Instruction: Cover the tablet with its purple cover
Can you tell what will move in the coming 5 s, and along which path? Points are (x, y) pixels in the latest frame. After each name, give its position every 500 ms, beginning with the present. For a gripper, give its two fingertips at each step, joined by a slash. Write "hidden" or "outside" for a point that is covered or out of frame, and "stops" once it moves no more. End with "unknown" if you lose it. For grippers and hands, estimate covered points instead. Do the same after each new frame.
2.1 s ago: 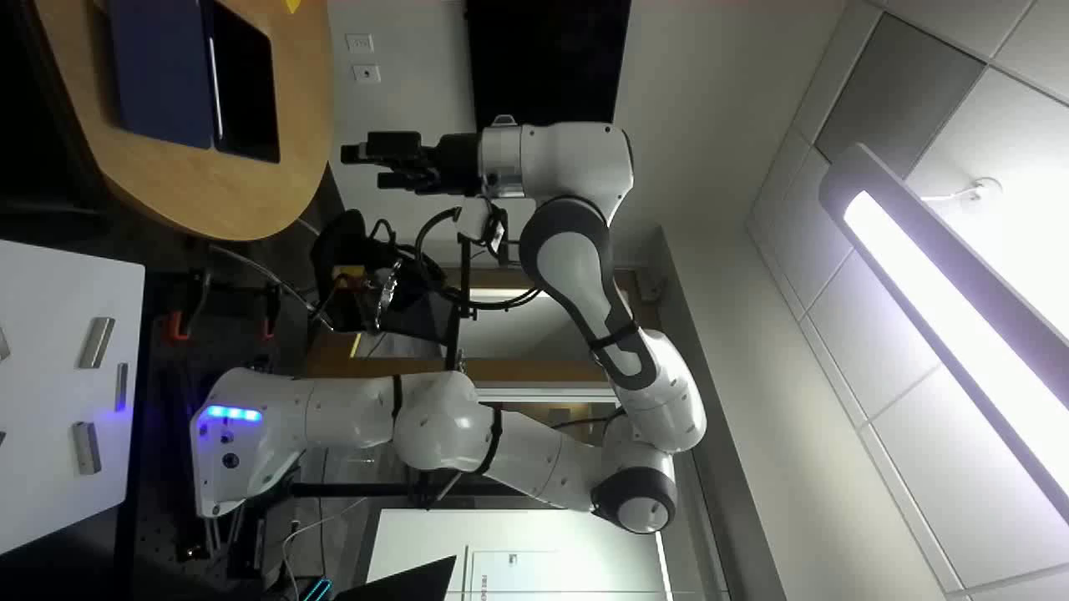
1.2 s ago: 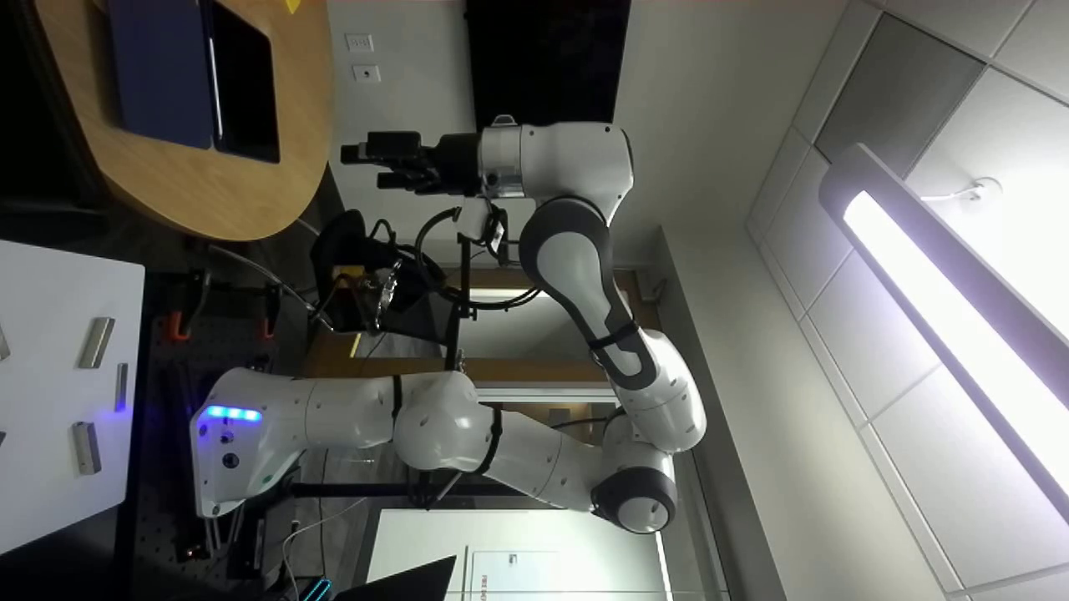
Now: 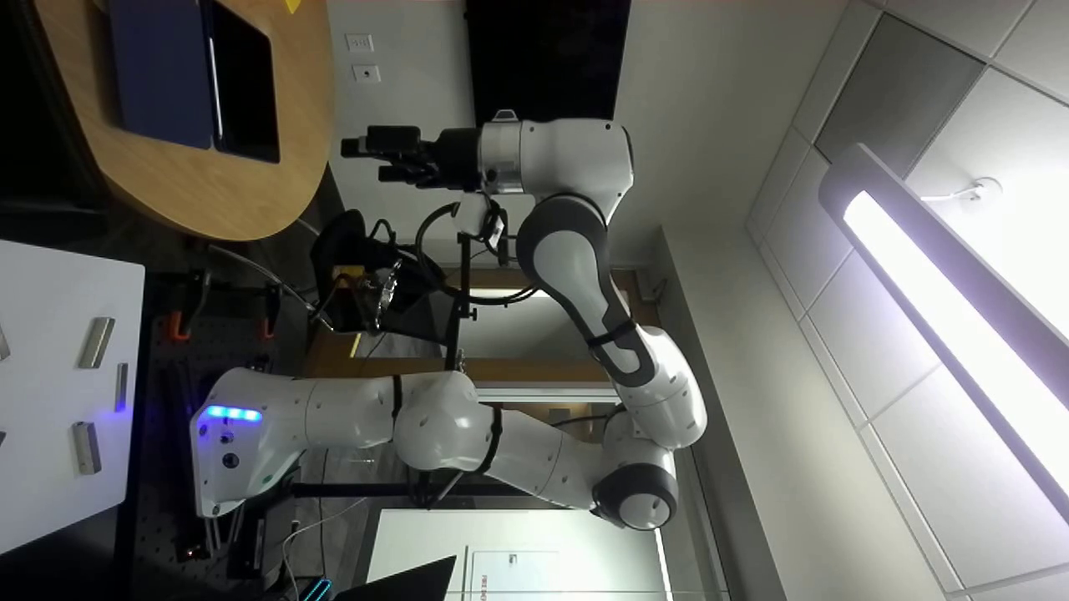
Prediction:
gripper: (379, 170)/(344, 147) (360, 128)/(322, 101) (327, 87)/(283, 58) (286, 58)/(235, 24) (251, 47)/(192, 14) (229, 53)/(166, 24) (208, 43)/(147, 21) (191, 59)/(129, 46) (176, 76)/(104, 63) (178, 84)/(108, 69) (177, 87)/(108, 79)

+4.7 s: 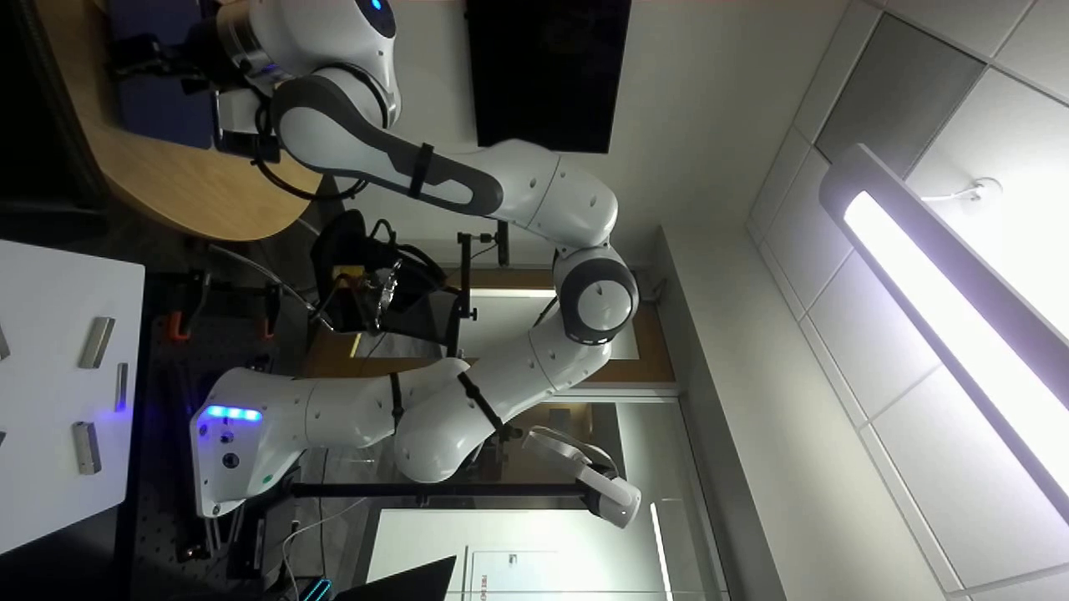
purple tablet cover: (162, 63) (162, 63) (163, 63) (169, 62) (174, 61) (181, 54) (192, 44) (204, 35) (216, 27) (227, 23) (238, 23)
gripper: (180, 84)/(112, 72) (172, 90)/(103, 85) (167, 94)/(104, 92) (144, 94)/(119, 93) (141, 96)/(134, 96) (154, 83)/(147, 83) (165, 55)/(159, 53) (193, 39)/(188, 35) (217, 34)/(213, 31) (228, 29)/(224, 25) (244, 36)/(240, 31)

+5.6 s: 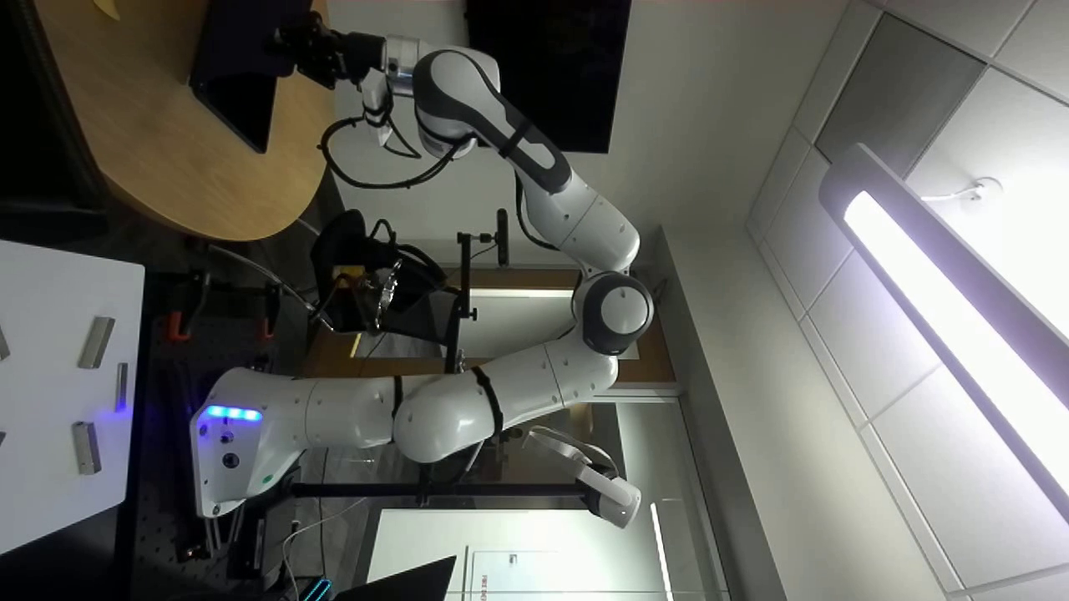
purple tablet cover: (251, 23) (255, 28) (258, 34) (261, 40) (262, 49) (264, 55) (266, 64) (266, 77) (265, 89) (264, 100) (263, 113)
black tablet: (239, 70) (239, 70) (239, 70) (239, 71) (239, 77) (239, 80) (239, 86) (239, 96) (239, 105) (240, 113) (242, 124)
gripper: (263, 45)/(261, 40) (268, 64)/(268, 60) (270, 73)/(270, 69) (270, 75)/(270, 71) (275, 91)/(276, 87) (278, 100)/(279, 96) (285, 107)/(285, 103) (289, 121)/(291, 118) (289, 133)/(290, 130) (288, 141)/(289, 138) (286, 163)/(287, 160)

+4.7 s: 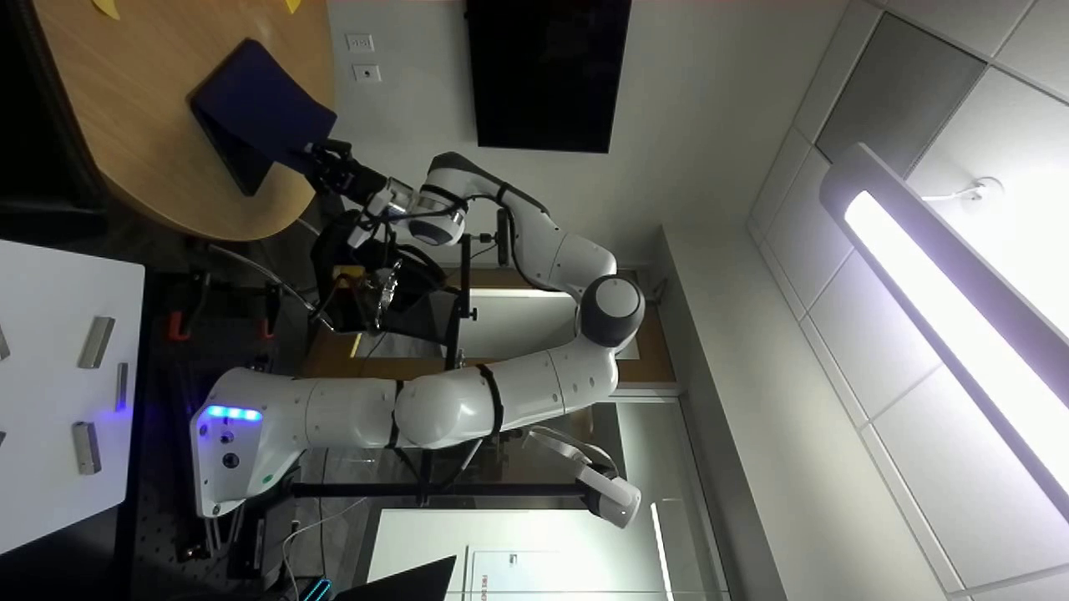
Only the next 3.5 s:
purple tablet cover: (264, 105) (261, 117) (255, 123) (249, 127) stops
gripper: (287, 152)/(288, 149) (283, 172)/(286, 162) (281, 189)/(288, 160) (306, 191)/(298, 158) (325, 173)/(300, 143) (368, 161)/(336, 131) (377, 160)/(344, 130) (377, 160)/(344, 130)

